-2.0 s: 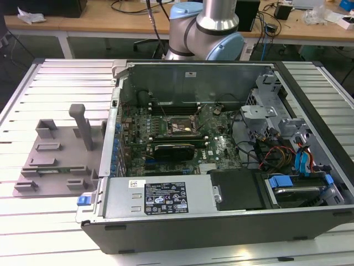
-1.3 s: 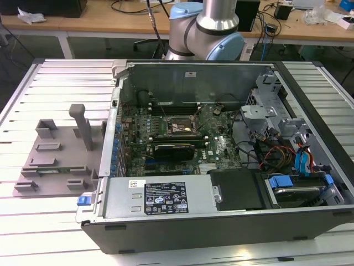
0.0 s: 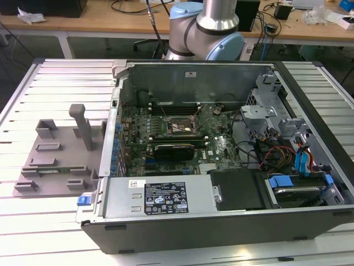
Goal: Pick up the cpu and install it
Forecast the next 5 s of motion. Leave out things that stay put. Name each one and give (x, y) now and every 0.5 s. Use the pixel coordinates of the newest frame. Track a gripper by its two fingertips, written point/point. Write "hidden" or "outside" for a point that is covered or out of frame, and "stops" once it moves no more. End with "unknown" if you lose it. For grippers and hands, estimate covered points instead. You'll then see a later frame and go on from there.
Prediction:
silver square CPU: hidden hidden hidden (7, 52) (17, 58) (28, 64) (35, 67) (40, 70) (45, 73) (55, 76) (81, 81)
gripper: outside outside (10, 50)/outside (26, 57)/outside (43, 65)/(13, 65) (50, 69)/(21, 69) (56, 73)/(28, 73) (60, 75)/(33, 75) (65, 78)/(38, 78) (71, 81)/(45, 81) (103, 87)/(78, 88)

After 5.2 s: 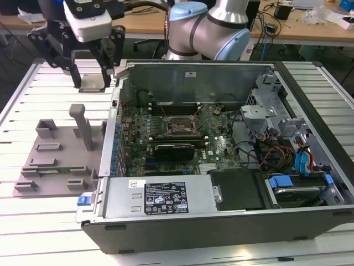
silver square CPU: (92, 84) (99, 84) (107, 85) (115, 86) (125, 87) (134, 89) (142, 91) (149, 93) (154, 95) (160, 96) (167, 97)
gripper: (108, 88)/(84, 89) (116, 89)/(91, 90) (124, 90)/(100, 91) (131, 91)/(107, 91) (139, 92)/(116, 92) (148, 93)/(125, 93) (155, 95)/(133, 95) (161, 97)/(139, 97) (167, 99)/(145, 100) (171, 100)/(150, 101) (177, 100)/(157, 101)

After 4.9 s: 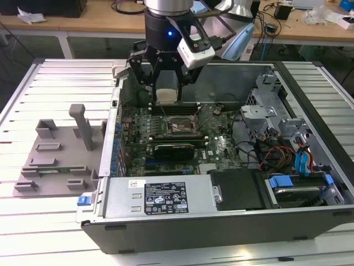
silver square CPU: (166, 97) (169, 99) (171, 102) (173, 103) (175, 105) (178, 107) (182, 108) stops
gripper: (177, 100)/(156, 100) (179, 102)/(159, 102) (180, 105)/(161, 106) (182, 107)/(164, 107) (185, 108)/(167, 109) (186, 109)/(169, 110) (188, 110)/(171, 111) (193, 111)/(175, 111) stops

